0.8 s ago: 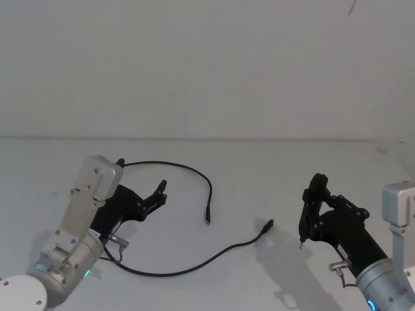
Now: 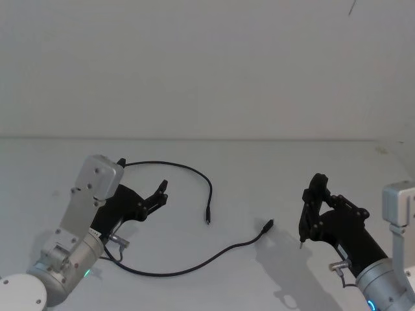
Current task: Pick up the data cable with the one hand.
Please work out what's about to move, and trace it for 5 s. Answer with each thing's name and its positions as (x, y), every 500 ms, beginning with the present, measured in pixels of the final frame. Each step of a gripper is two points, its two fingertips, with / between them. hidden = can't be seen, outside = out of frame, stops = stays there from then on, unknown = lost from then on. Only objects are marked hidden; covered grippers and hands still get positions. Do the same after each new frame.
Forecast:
left gripper: (123, 160)/(166, 181) (136, 162)/(175, 187) (153, 169)/(187, 199) (176, 190)/(205, 219) (196, 207)/(223, 237) (206, 215)/(233, 246) (210, 219)/(236, 249) (211, 225)/(237, 253) (213, 232)/(235, 254) (218, 240)/(228, 250) (221, 243)/(224, 247)

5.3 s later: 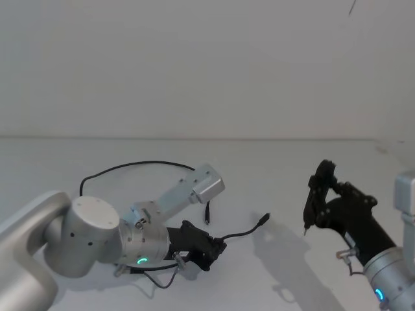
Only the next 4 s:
black data cable: (165, 215) (160, 212) (158, 210) stops
black test pen: (316, 195) (326, 163) (314, 157) (302, 152) (293, 152) (290, 152) stops
left gripper: (222, 240)/(225, 245) (211, 232)/(215, 236) (207, 229)/(210, 234) (203, 227)/(206, 233) stops
right gripper: (313, 179)/(326, 173) (323, 146)/(336, 140) (312, 139)/(324, 134) (301, 134)/(313, 129) (293, 134)/(305, 128) (290, 134)/(302, 128) (289, 135)/(301, 129) stops

